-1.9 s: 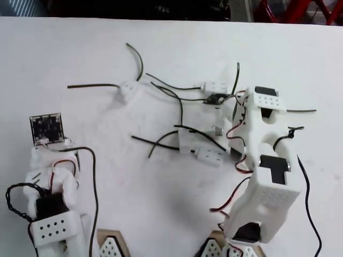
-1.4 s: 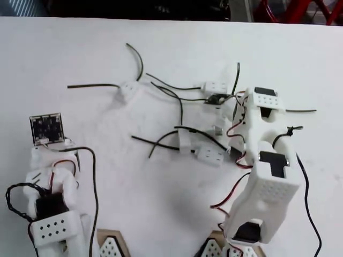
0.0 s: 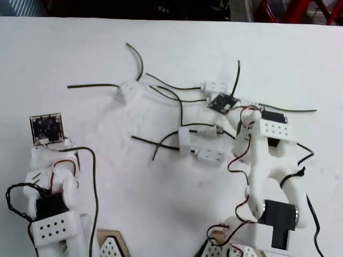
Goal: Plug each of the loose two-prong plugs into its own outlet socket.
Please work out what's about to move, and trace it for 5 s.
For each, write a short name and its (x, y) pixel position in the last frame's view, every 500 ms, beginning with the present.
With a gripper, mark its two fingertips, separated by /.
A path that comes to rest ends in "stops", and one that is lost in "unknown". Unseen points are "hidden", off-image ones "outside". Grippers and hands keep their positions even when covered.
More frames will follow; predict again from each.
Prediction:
white plug with thick black cord: (235, 139) (234, 138) (234, 138) (235, 137) (236, 135) (236, 136) (220, 135) (186, 130) (163, 134) (156, 140) (150, 146)
left gripper: (53, 138)/(65, 137) (53, 138)/(65, 137) (53, 138)/(65, 137) (53, 138)/(65, 137) (53, 138)/(65, 137) (53, 138)/(65, 137) (55, 137)/(68, 136) (62, 134)/(75, 134) (77, 132)/(90, 132) (99, 132)/(113, 131) (122, 131)/(137, 131)
right gripper: (238, 148)/(246, 140) (240, 148)/(247, 139) (238, 148)/(246, 140) (239, 147)/(247, 139) (240, 146)/(248, 138) (239, 147)/(247, 139) (220, 147)/(229, 141) (184, 142)/(194, 137) (160, 145)/(171, 139) (155, 150)/(165, 144) (150, 155)/(159, 148)

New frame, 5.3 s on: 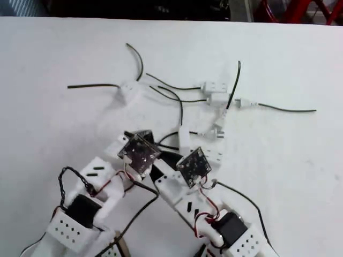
white plug with thick black cord: (146, 149) (161, 143) (234, 110) (262, 110) (262, 110) (262, 110) (262, 110) (257, 108) stops
white socket with black cord: (183, 131) (183, 131) (183, 131) (183, 131) (179, 131) (175, 136) (171, 143) (161, 158) (158, 161) (155, 161) (154, 161)
white socket with black cord: (211, 99) (211, 99) (211, 99) (211, 99) (211, 99) (213, 102) (217, 108) (216, 111) stops
white plug with black cord: (226, 110) (226, 110) (226, 110) (226, 110) (226, 110) (228, 112) (231, 115) stops
left gripper: (135, 131)/(151, 131) (126, 126)/(141, 125) (130, 132)/(147, 137) (154, 128)/(170, 141) (167, 131)/(179, 142) (168, 138)/(178, 147) (161, 147)/(169, 155) (136, 151)/(148, 161) (140, 154)/(152, 167) (134, 148)/(146, 160) (122, 140)/(135, 150)
right gripper: (147, 158)/(156, 150) (159, 148)/(171, 144) (222, 105)/(234, 111) (252, 103)/(260, 109) (252, 103)/(260, 109) (252, 103)/(260, 109) (252, 103)/(260, 109) (248, 103)/(257, 109) stops

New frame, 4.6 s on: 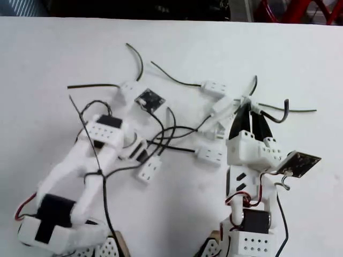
white plug with thick black cord: (256, 108) (256, 108) (256, 108) (248, 107) (239, 106) (223, 110) (175, 138) (147, 158) (143, 154) (143, 152) (143, 151)
white socket with black cord: (154, 161) (154, 161) (154, 161) (153, 158) (152, 155) (150, 153) stops
left gripper: (132, 147)/(144, 158) (119, 138)/(132, 148) (138, 157)/(151, 169) (134, 149)/(148, 161) (131, 142)/(145, 152) (116, 138)/(132, 146) (78, 151)/(95, 152) (73, 157)/(88, 156) stops
right gripper: (247, 103)/(256, 109) (247, 103)/(256, 109) (247, 103)/(256, 109) (238, 105)/(248, 109) (230, 106)/(241, 110) (214, 111)/(226, 113) (168, 141)/(181, 136) (139, 165)/(151, 158) (136, 163)/(148, 155) stops

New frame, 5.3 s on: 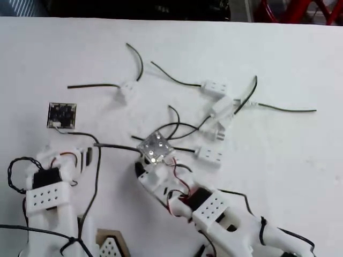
white plug with thick black cord: (143, 152) (144, 162) (138, 152) (131, 137) (118, 113) (108, 107) (102, 105) (97, 101) stops
white socket with black cord: (150, 153) (150, 153) (149, 149) (145, 140) (136, 119) (130, 108) (129, 109) (125, 105) stops
joined white plug and socket: (126, 87) (126, 87) (126, 87) (126, 87) (126, 87) (124, 87) (121, 86) (118, 86) (113, 85) stops
left gripper: (73, 158)/(89, 157) (73, 158)/(89, 157) (70, 159)/(86, 158) (63, 160)/(79, 158) (60, 161)/(76, 158) stops
right gripper: (137, 162)/(148, 155) (139, 167)/(150, 160) (136, 162)/(147, 154) (130, 149)/(140, 141) (117, 125)/(127, 117) (111, 116)/(124, 107) (154, 117)/(168, 109) (185, 126)/(198, 115) (193, 126)/(205, 115) (199, 129)/(211, 118) (206, 132)/(217, 121)

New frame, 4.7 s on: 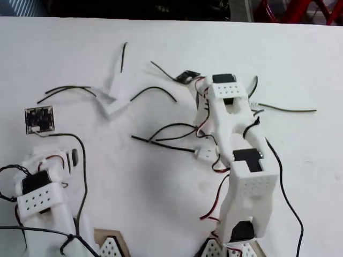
white plug with curved black cord: (202, 132) (202, 132) (201, 130) (186, 127) (183, 127) (183, 126) (182, 124) (176, 113) (163, 118) (149, 126) (144, 132)
white socket with black cord: (215, 112) (215, 112) (215, 111) (209, 109) (207, 108) stops
left gripper: (60, 161)/(76, 158) (60, 161)/(76, 158) (60, 161)/(76, 158) (60, 161)/(76, 158) (60, 161)/(76, 158) (60, 161)/(76, 158) (60, 161)/(76, 158) (62, 160)/(78, 158) (76, 143)/(95, 142) (94, 122)/(117, 123) (110, 110)/(137, 114)
right gripper: (202, 130)/(214, 119) (208, 134)/(219, 123) (208, 137)/(217, 127) (193, 135)/(201, 126) (188, 134)/(197, 126) (188, 134)/(196, 126) (186, 133)/(195, 125) (177, 127)/(187, 119) (163, 131)/(174, 124) (149, 137)/(161, 132) (141, 141)/(155, 136)

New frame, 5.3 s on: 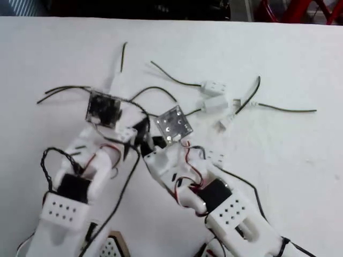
white plug with curved black cord: (148, 134) (159, 148) (226, 104) (238, 101) (250, 97) (257, 95) (257, 95) (257, 95) (256, 95) stops
white socket with straight black cord: (202, 154) (202, 154) (202, 154) (202, 154) (202, 154) (202, 154) (200, 155) (191, 166) (184, 171) (180, 169) (176, 167)
left gripper: (120, 111)/(148, 118) (123, 123)/(151, 133) (129, 129)/(152, 143) (155, 135)/(170, 150) (181, 140)/(187, 157) (197, 145)/(198, 163) (199, 149)/(199, 165) (189, 160)/(189, 176) (153, 147)/(162, 161) (160, 149)/(169, 163) (167, 150)/(175, 164)
right gripper: (144, 142)/(157, 137) (149, 145)/(161, 140) (218, 94)/(229, 99) (232, 94)/(242, 98) (245, 93)/(254, 97) (253, 93)/(262, 96) (253, 93)/(262, 96) (253, 93)/(262, 96) (252, 92)/(260, 96) (251, 91)/(260, 95) (250, 89)/(259, 94)

